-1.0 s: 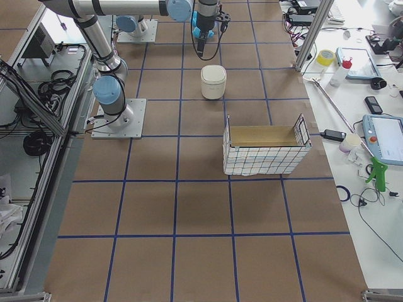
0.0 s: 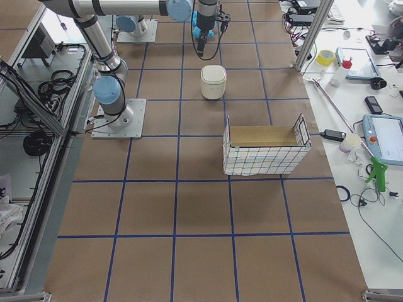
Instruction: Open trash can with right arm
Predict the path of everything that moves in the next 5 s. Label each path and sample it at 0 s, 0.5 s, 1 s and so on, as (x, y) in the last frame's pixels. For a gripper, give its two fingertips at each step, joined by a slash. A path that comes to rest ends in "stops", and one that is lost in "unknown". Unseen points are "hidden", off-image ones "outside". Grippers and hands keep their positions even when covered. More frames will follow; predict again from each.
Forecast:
black robot gripper: (200, 56)/(200, 55) (201, 56)/(201, 55) (202, 56)/(202, 55) (203, 56)/(203, 55) (203, 57)/(203, 55) (204, 59)/(204, 57) (207, 63)/(207, 61) (209, 67)/(209, 65) (211, 72)/(211, 71) (213, 78)/(213, 77) (213, 79)/(213, 78)

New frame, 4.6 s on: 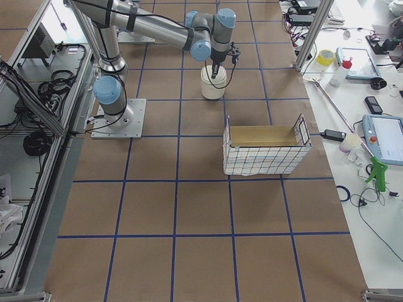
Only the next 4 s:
black robot gripper: (213, 79)/(213, 77) (213, 79)/(213, 78) (213, 79)/(213, 77) (219, 71)/(219, 70) (220, 65)/(220, 64) (214, 62)/(214, 60) (209, 58)/(209, 57) stops

